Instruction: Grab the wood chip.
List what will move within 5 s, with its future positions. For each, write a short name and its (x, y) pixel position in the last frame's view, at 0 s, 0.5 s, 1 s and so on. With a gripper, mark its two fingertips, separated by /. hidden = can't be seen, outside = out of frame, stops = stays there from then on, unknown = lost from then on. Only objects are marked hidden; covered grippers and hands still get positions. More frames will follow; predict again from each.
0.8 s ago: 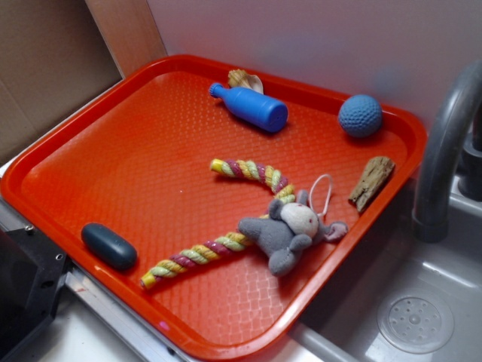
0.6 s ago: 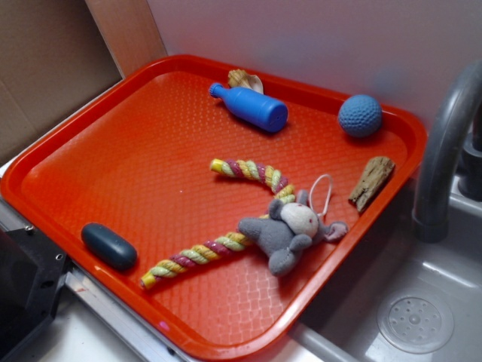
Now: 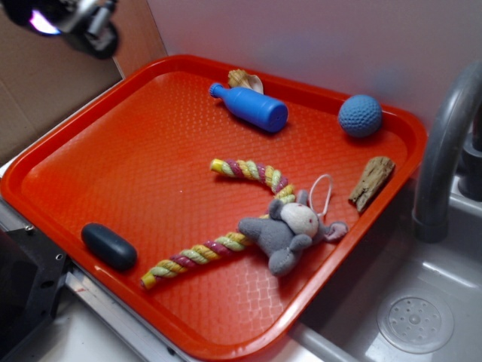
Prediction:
wood chip: (372, 182) (372, 182) (372, 182) (372, 182) (372, 182) (372, 182) (372, 182) (372, 182) (358, 177) (345, 171) (345, 168)
robot's right gripper: (57, 12)/(103, 24) (181, 58)/(215, 60) (182, 59)/(217, 60) (241, 103)/(288, 119) (300, 135)/(350, 154) (335, 153)/(388, 171) (350, 160)/(402, 174) (358, 153)/(412, 168) (327, 166)/(374, 186) (313, 163)/(358, 185) (333, 169)/(367, 198)

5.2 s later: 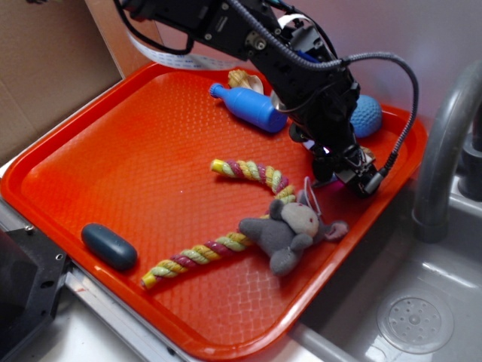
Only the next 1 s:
wood chip: (345, 167) (336, 172) (263, 126)
gray plush mouse: (289, 232) (289, 232) (274, 247)
multicolored twisted rope: (227, 222) (227, 222) (196, 228)
dark oval capsule: (108, 246) (108, 246) (108, 234)
robot's right gripper: (336, 174)/(363, 198) (338, 177)/(359, 196) (247, 116)/(274, 124)

